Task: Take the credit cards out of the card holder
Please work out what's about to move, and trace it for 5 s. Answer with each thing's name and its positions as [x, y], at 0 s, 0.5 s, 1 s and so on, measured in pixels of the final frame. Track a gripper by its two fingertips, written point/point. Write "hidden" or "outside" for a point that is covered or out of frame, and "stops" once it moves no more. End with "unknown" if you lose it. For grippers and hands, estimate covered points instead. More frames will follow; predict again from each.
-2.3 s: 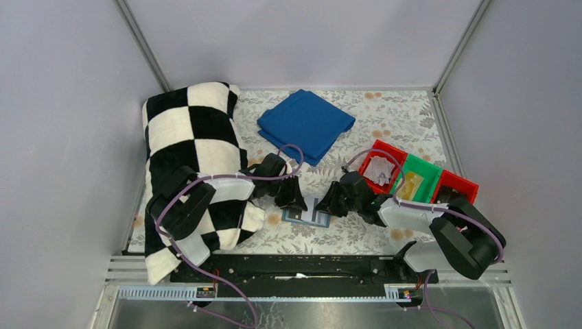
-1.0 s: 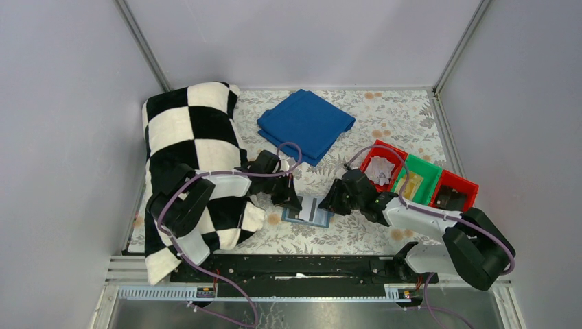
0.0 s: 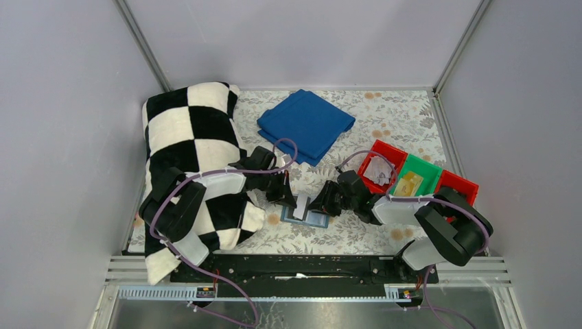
silver card with black stripe: [301, 207] [300, 207] [300, 207] [300, 194] [303, 183] [315, 175] [336, 166] [376, 171] stops
robot's left gripper: [296, 206]/[296, 206] [296, 205]/[300, 205] [300, 204]/[303, 203] [296, 197]/[296, 197] [304, 180]/[304, 180] [304, 180]/[305, 180] [283, 175]/[292, 173] [276, 174]/[286, 173] [273, 176]/[284, 174] [272, 181]/[284, 181] [286, 195]/[301, 196]
robot's right gripper: [308, 208]/[312, 210] [307, 207]/[312, 209] [306, 207]/[311, 209] [308, 203]/[316, 206] [308, 181]/[314, 185] [309, 180]/[309, 180] [346, 159]/[346, 159] [389, 160]/[389, 160] [389, 164]/[389, 164] [376, 167]/[389, 168] [353, 170]/[365, 175]

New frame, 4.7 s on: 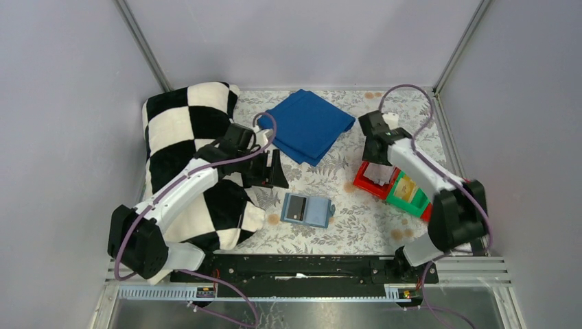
robot's left gripper: [274, 186]/[289, 186] [289, 198]/[303, 197] [287, 209]/[301, 206] [284, 210]/[297, 205] [285, 210]/[298, 206] [285, 210]/[298, 206] [278, 199]/[291, 195] [276, 186]/[291, 184] [301, 210]/[313, 207] stops
robot's right gripper: [373, 159]/[387, 161] [329, 195]/[340, 199] [316, 209]/[326, 214] [315, 209]/[324, 214] [315, 208]/[325, 214] [309, 205]/[318, 210] [298, 205]/[306, 210] [302, 197]/[311, 202] [319, 202]/[329, 208] [317, 205]/[327, 210] [314, 205]/[324, 210]

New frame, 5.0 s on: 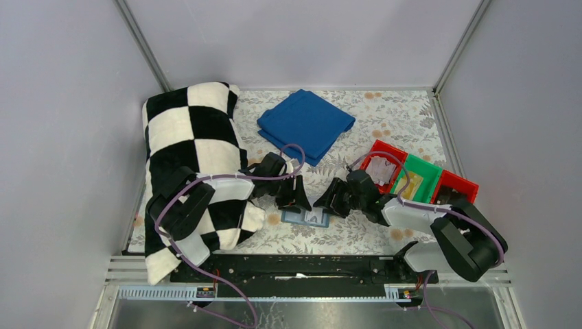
silver printed card: [314, 211] [311, 211] [310, 210] [308, 209] [309, 211] [310, 214] [311, 215] [310, 215] [307, 214] [302, 211] [299, 209]
robot's left gripper: [301, 212]/[311, 210] [303, 213]/[310, 212] [305, 214]/[305, 214] [301, 210]/[301, 210] [298, 210]/[298, 210] [306, 217]/[306, 217] [304, 217]/[305, 217] [304, 216]/[304, 216] [300, 215]/[300, 215] [293, 210]/[293, 210] [292, 208]/[292, 208]

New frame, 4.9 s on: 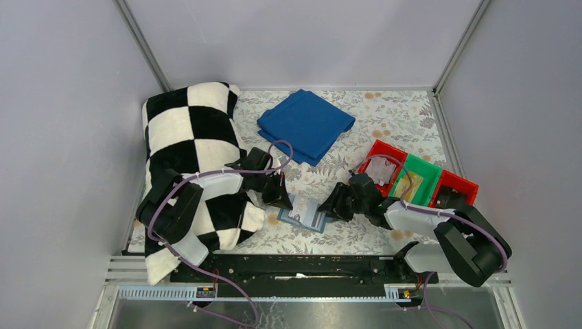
silver printed card: [299, 209] [298, 208] [298, 208] [298, 208] [300, 207] [303, 201] [309, 197] [349, 181] [376, 170] [378, 165] [381, 160]
robot's left gripper: [292, 208]/[292, 208] [292, 207]/[292, 207] [292, 207]/[292, 207] [293, 208]/[295, 208] [297, 207]/[297, 207] [301, 200]/[301, 200] [299, 199]/[302, 198] [283, 176]/[295, 177] [281, 178]/[294, 179] [275, 182]/[289, 184] [274, 181]/[289, 183]
robot's right gripper: [319, 209]/[327, 214] [310, 197]/[319, 202] [301, 205]/[308, 209] [301, 207]/[305, 210] [301, 204]/[310, 210] [306, 196]/[310, 202] [308, 194]/[308, 194] [351, 159]/[351, 159] [380, 176]/[380, 176] [379, 164]/[379, 164] [385, 154]/[385, 154]

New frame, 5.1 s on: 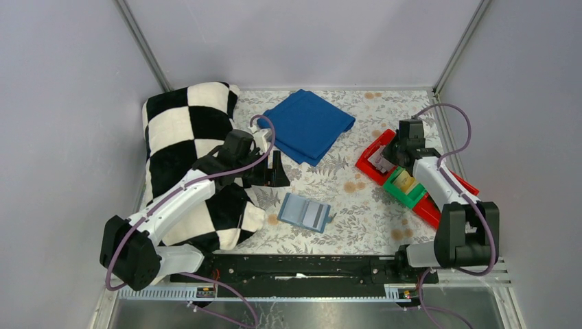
robot's left gripper: [273, 181]/[290, 183] [273, 182]/[290, 184] [274, 184]/[291, 185] [286, 196]/[301, 194] [289, 206]/[303, 203] [290, 208]/[304, 204] [291, 209]/[304, 204] [287, 208]/[301, 203] [275, 191]/[290, 185] [293, 206]/[306, 202] [299, 212]/[311, 207]
robot's right gripper: [385, 154]/[385, 154] [384, 152]/[385, 152] [388, 144]/[397, 151] [328, 178]/[338, 181] [315, 209]/[322, 212] [316, 212]/[324, 215] [314, 210]/[321, 214] [304, 202]/[311, 205] [287, 197]/[294, 201] [314, 207]/[318, 209] [316, 212]/[321, 214]

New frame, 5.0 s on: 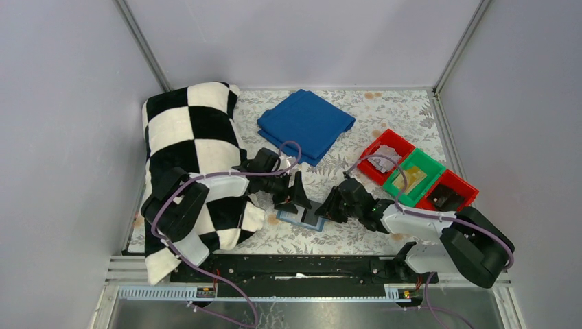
black card: [311, 214] [309, 213] [308, 213] [308, 212] [301, 208] [299, 202] [302, 196] [305, 191] [344, 161] hidden hidden
robot's left gripper: [299, 212]/[311, 208] [297, 215]/[310, 211] [300, 215]/[309, 211] [303, 215]/[303, 215] [296, 210]/[296, 210] [291, 198]/[291, 198] [297, 194]/[297, 194] [299, 194]/[299, 194] [288, 186]/[297, 184] [279, 184]/[289, 183] [280, 190]/[290, 189]
robot's right gripper: [316, 212]/[321, 214] [314, 211]/[318, 213] [312, 211]/[317, 213] [313, 211]/[317, 213] [312, 211]/[316, 213] [311, 207]/[320, 211] [309, 189]/[317, 194] [309, 189]/[309, 189] [334, 164]/[334, 164] [405, 155]/[405, 155] [442, 176]/[442, 176]

